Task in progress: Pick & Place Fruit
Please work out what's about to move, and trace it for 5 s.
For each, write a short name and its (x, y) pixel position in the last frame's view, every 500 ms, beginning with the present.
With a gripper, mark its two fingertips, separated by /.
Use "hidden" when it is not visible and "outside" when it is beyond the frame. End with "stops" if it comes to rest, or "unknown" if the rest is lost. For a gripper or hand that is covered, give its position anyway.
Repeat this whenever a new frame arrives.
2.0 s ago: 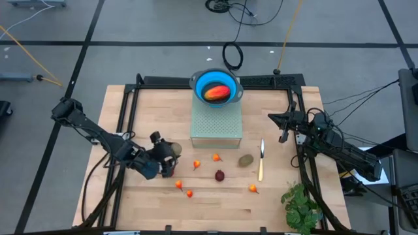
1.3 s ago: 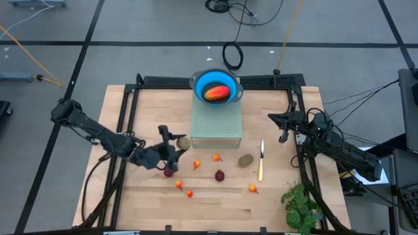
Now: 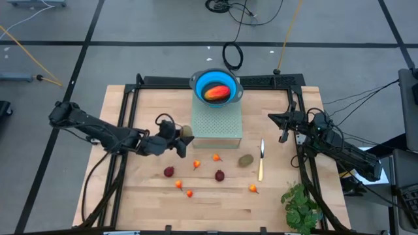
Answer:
brown kiwi: (186, 133) (190, 135) (194, 138) (194, 140) (191, 138) (190, 139) (193, 136) (195, 133) (192, 122) (190, 99) (187, 84)
robot's left gripper: (189, 131)/(194, 137) (194, 134)/(198, 140) (200, 137)/(201, 146) (202, 140)/(199, 149) (199, 137)/(194, 147) (199, 138)/(193, 148) (199, 139)/(192, 149) (203, 133)/(203, 140) (196, 119)/(201, 125) (191, 92)/(198, 100) (188, 77)/(196, 84)

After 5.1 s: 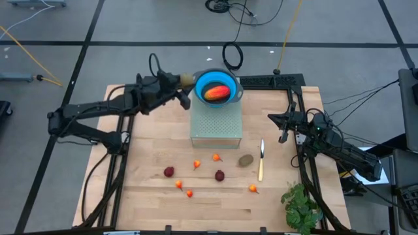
brown kiwi: (187, 81) (197, 79) (207, 77) (210, 80) (209, 81) (210, 83) (210, 83) (208, 86) (209, 87) stops
robot's left gripper: (187, 75)/(195, 82) (195, 72)/(201, 80) (208, 74)/(213, 82) (209, 80)/(214, 87) (206, 81)/(212, 88) (208, 83)/(213, 90) (207, 82)/(213, 89) (206, 80)/(213, 90) (205, 73)/(214, 86) (197, 69)/(207, 82) (194, 74)/(203, 88)

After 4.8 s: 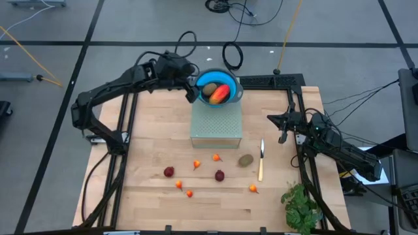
robot's left gripper: (194, 72)/(204, 86) (196, 80)/(205, 94) (201, 93)/(210, 107) (203, 103)/(210, 118) (202, 108)/(207, 124) (206, 114)/(212, 130) (211, 125)/(217, 141) (213, 134)/(218, 150) (212, 138)/(217, 153) (200, 134)/(203, 148) (190, 131)/(193, 146)
robot's right gripper: (267, 117)/(267, 117) (267, 117)/(267, 117) (267, 117)/(267, 117) (267, 117)/(267, 117) (267, 117)/(267, 117) (267, 117)/(267, 117) (266, 119)/(266, 119) (266, 127)/(266, 127) stops

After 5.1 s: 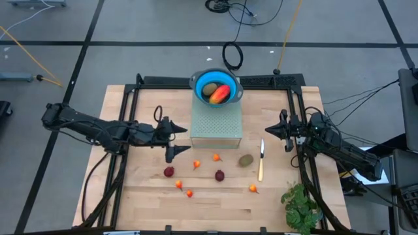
robot's left gripper: (188, 131)/(191, 146) (176, 127)/(178, 142) (169, 132)/(170, 139) (166, 135)/(166, 136) (159, 136)/(159, 136) (157, 139)/(157, 139) stops
robot's right gripper: (265, 130)/(265, 130) (265, 127)/(265, 127) (265, 127)/(265, 127) (261, 124)/(261, 124) (257, 128)/(257, 128) (247, 134)/(247, 134) (236, 145)/(236, 145) (234, 157)/(234, 157) (236, 160)/(236, 156) (241, 165)/(240, 157) (241, 165)/(240, 157)

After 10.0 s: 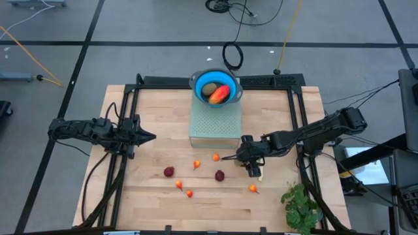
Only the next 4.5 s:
brown kiwi: (242, 160) (233, 157) (229, 154) (223, 150) (223, 144) (223, 148) (223, 148) (222, 147) (220, 146) (219, 146)
robot's right gripper: (241, 166)/(239, 156) (232, 163)/(230, 152) (229, 162)/(228, 151) (220, 154)/(221, 145) (217, 145)/(222, 143) (217, 147)/(223, 149) (217, 147)/(223, 149) (218, 150)/(221, 146) (216, 151)/(215, 142) (217, 152)/(214, 141)

